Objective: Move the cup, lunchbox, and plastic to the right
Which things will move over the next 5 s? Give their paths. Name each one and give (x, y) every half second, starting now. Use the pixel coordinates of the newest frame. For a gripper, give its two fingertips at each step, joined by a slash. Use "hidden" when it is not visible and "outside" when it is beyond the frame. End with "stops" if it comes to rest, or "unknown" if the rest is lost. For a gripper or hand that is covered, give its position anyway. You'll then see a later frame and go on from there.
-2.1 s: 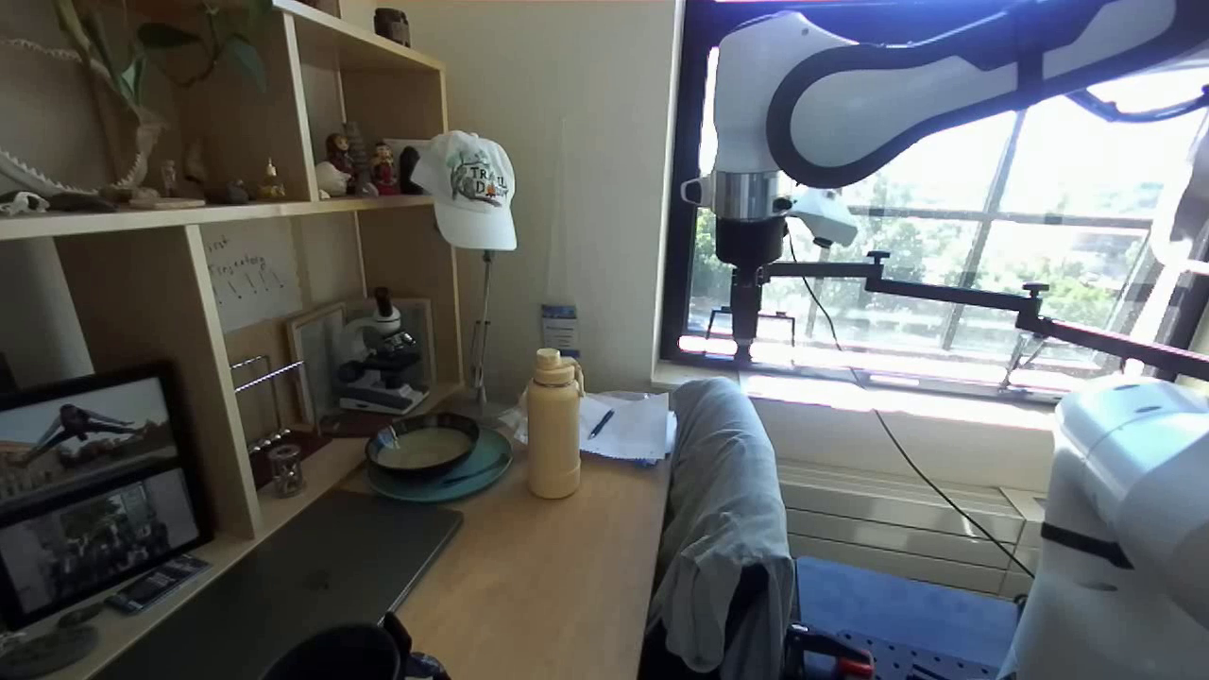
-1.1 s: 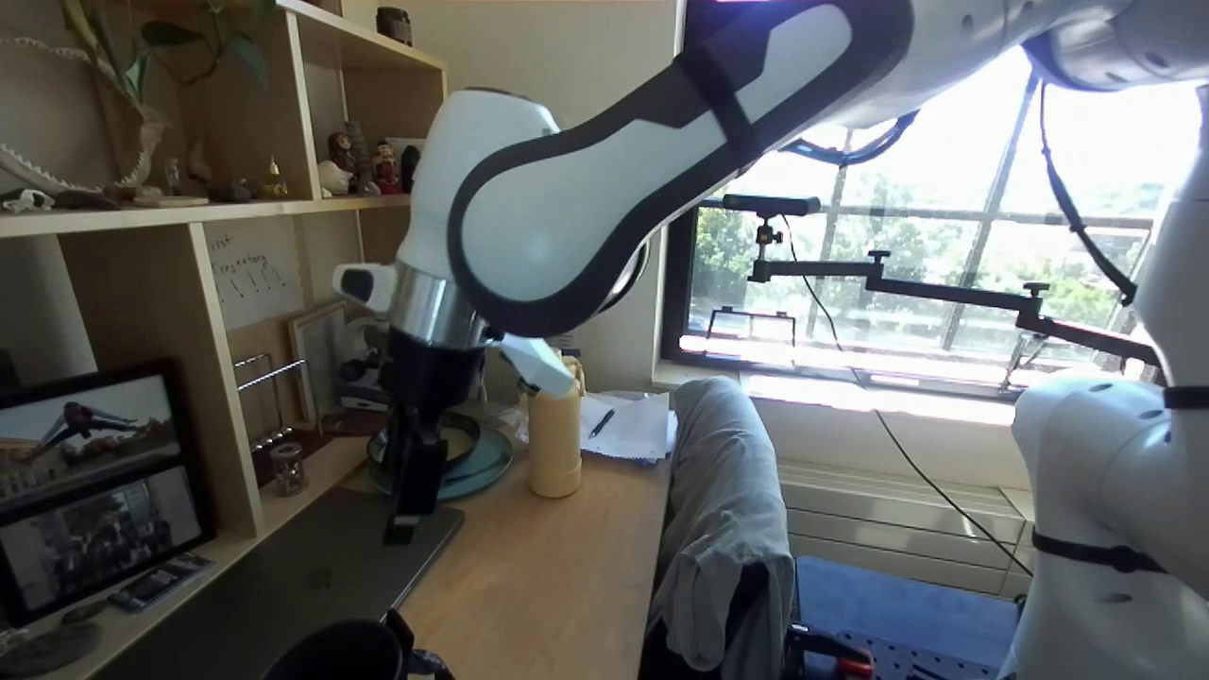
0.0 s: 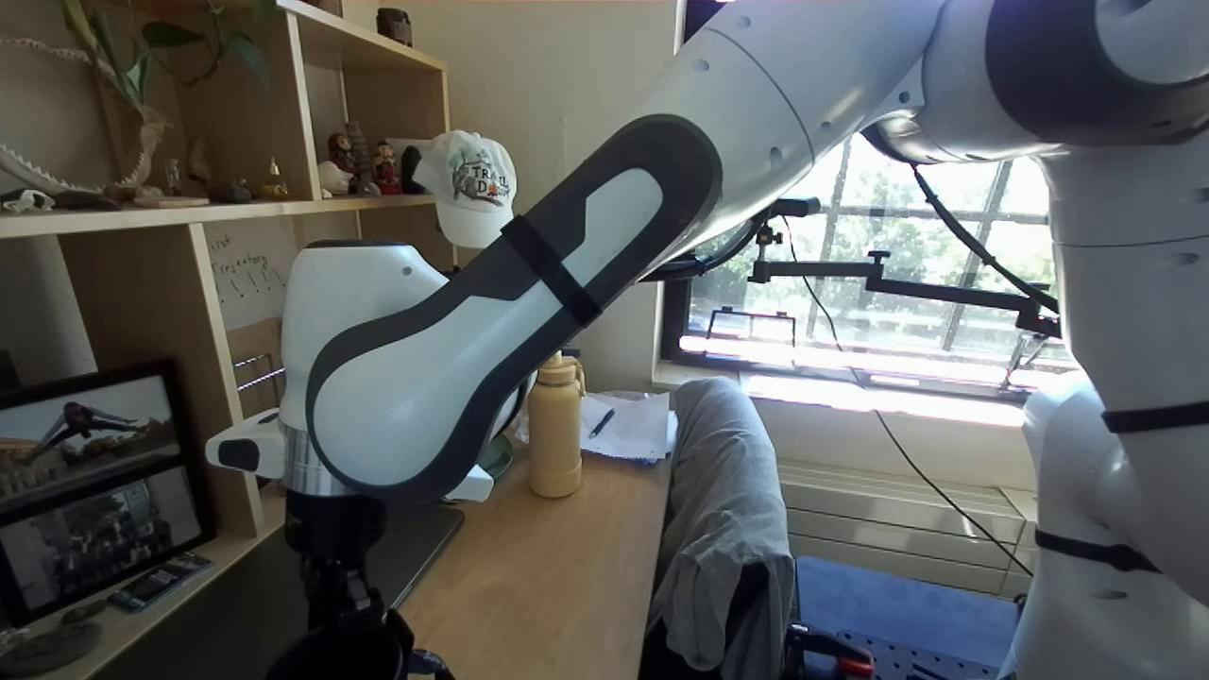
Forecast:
black cup with handle: (353, 657) (366, 655) (379, 653) (398, 625) (463, 528) (541, 498) (584, 502) (587, 497) stops
gripper: (320, 629)/(341, 678) (332, 674)/outside (343, 677)/outside (358, 612)/(360, 617) (444, 460)/(445, 463) (530, 444)/(530, 446) (586, 453)/(585, 455) (585, 451)/(585, 453) (583, 429)/(579, 441) (577, 403)/(567, 435) (482, 355)/(476, 396)

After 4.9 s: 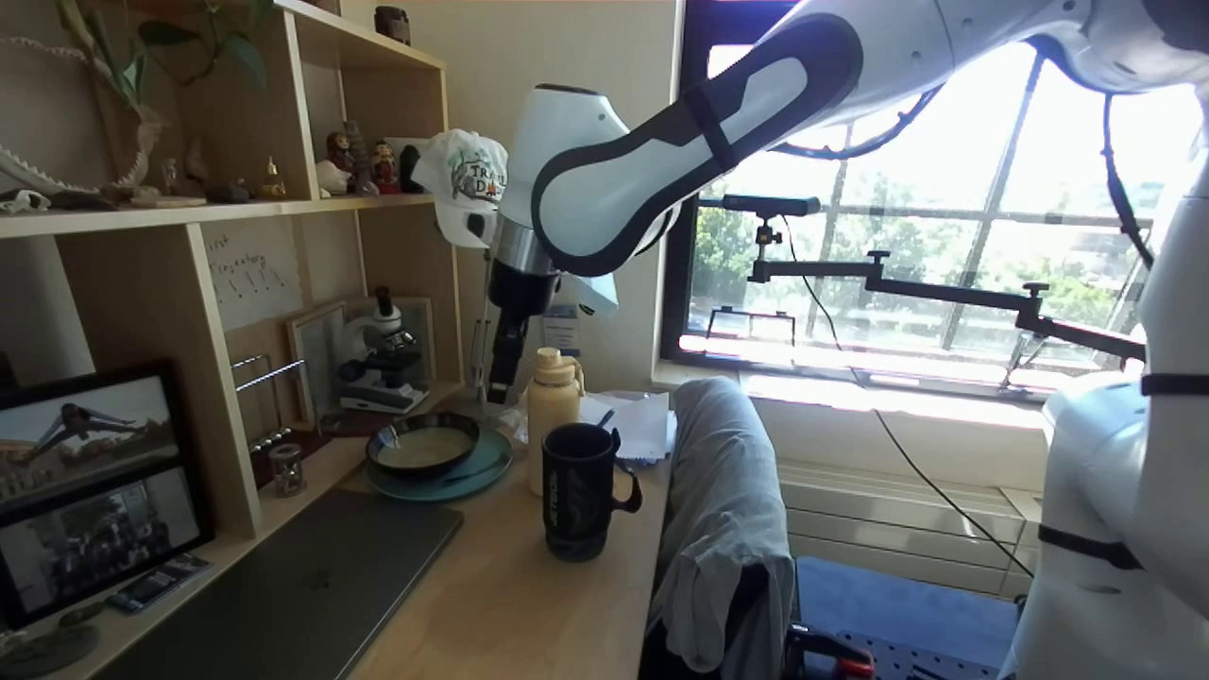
gripper: (502, 359)/(495, 399) (341, 388)/(348, 447) (236, 542)/(284, 617) outside outside outside outside outside outside outside outside

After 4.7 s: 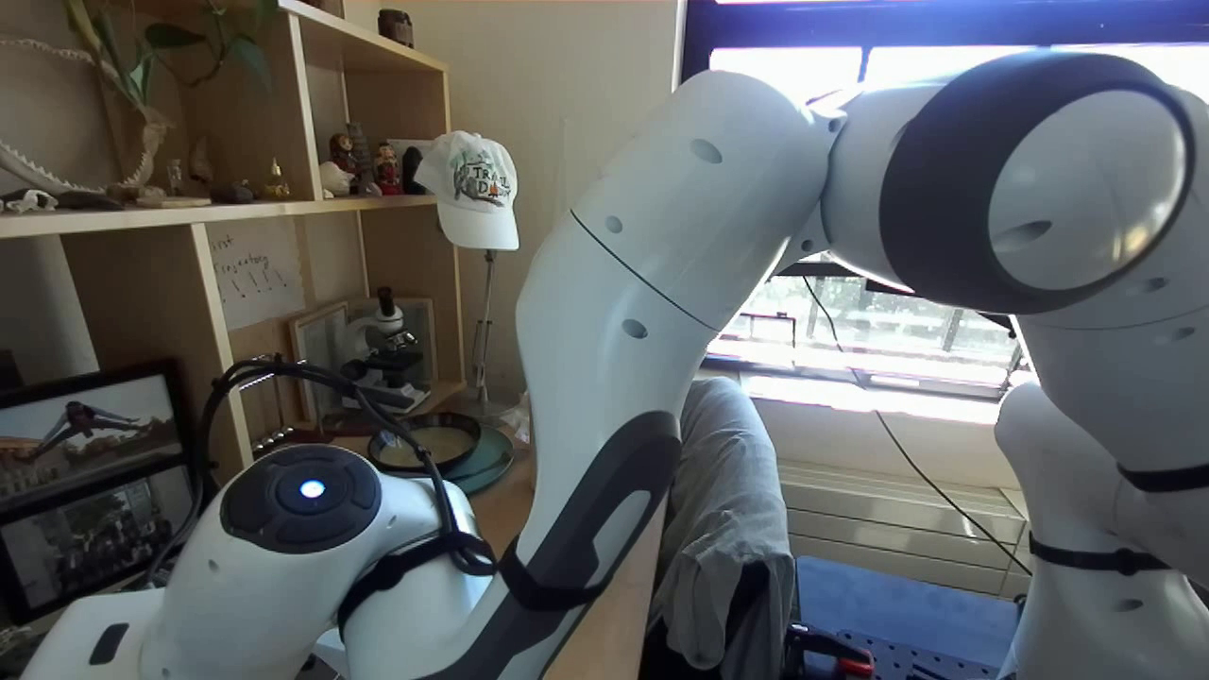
clear round lunchbox with teal-rimmed lid: hidden hidden hidden (246, 644) (351, 616) (450, 596) (484, 602) (517, 607) (533, 610) stops
gripper: outside outside outside outside (369, 598)/(375, 614) (466, 598)/(470, 614) (523, 611)/(526, 627) (527, 611)/(529, 627) (517, 596)/(528, 657) (395, 598)/outside outside

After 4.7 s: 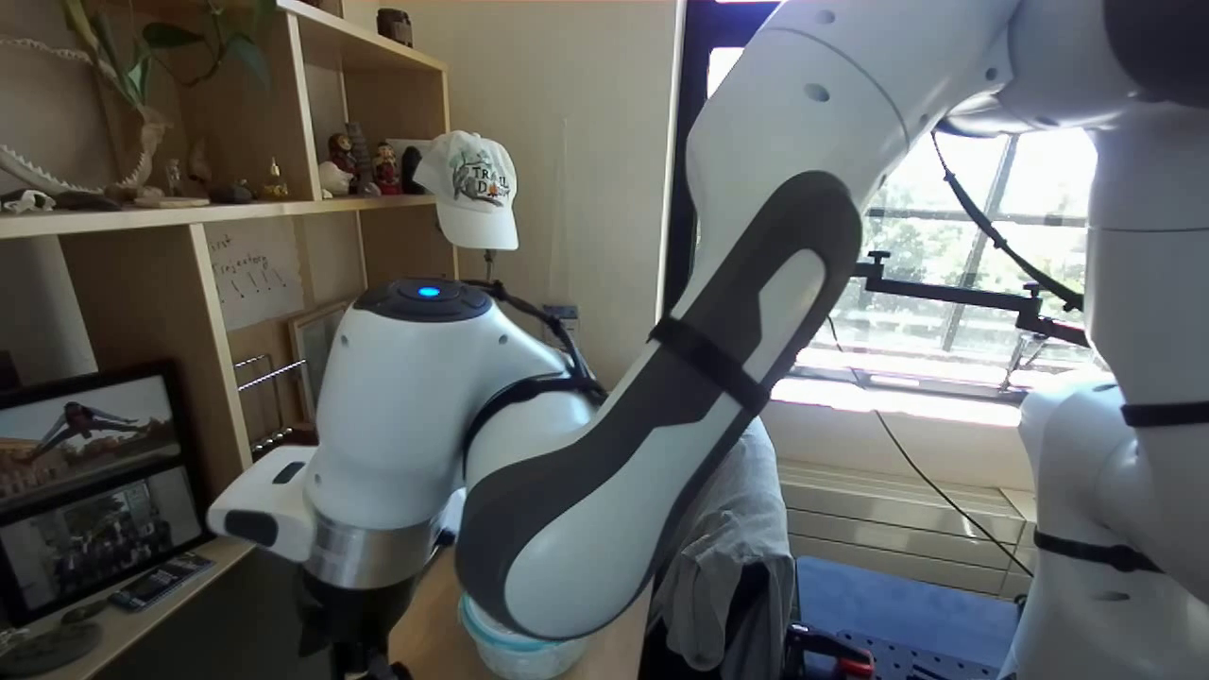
gripper: (313, 650)/outside outside outside outside outside outside outside outside outside outside (497, 657)/outside

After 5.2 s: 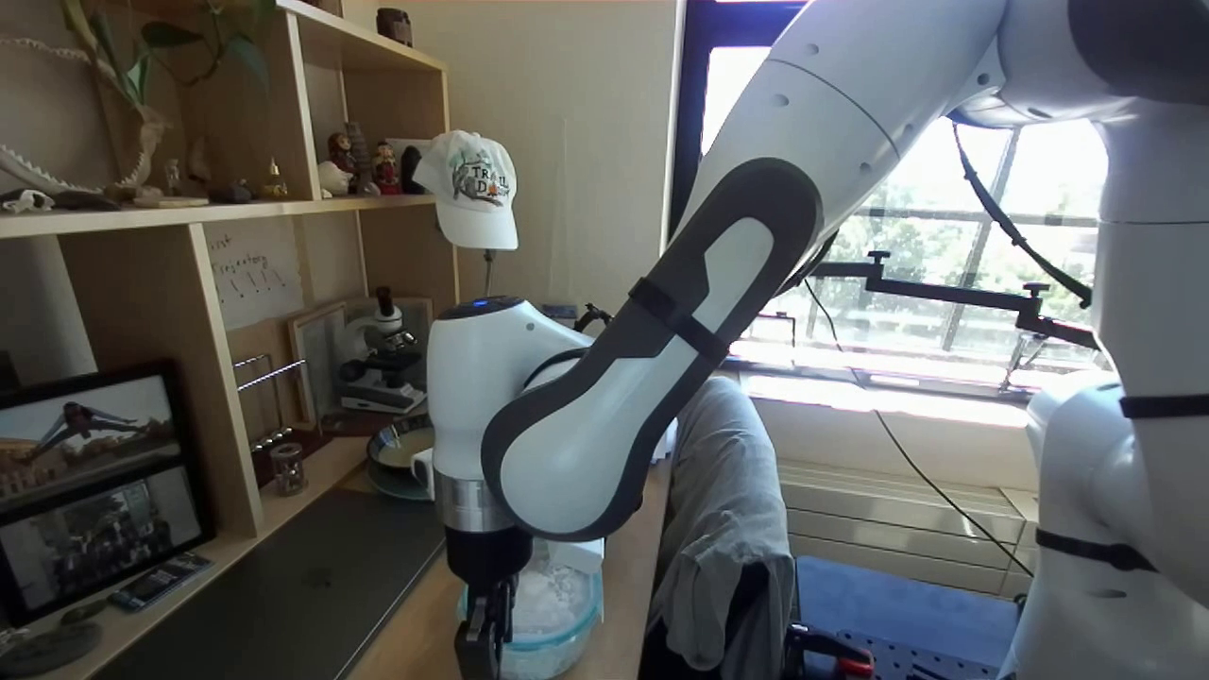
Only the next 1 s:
gripper: (499, 641)/outside (487, 603)/outside (476, 517)/(469, 583)

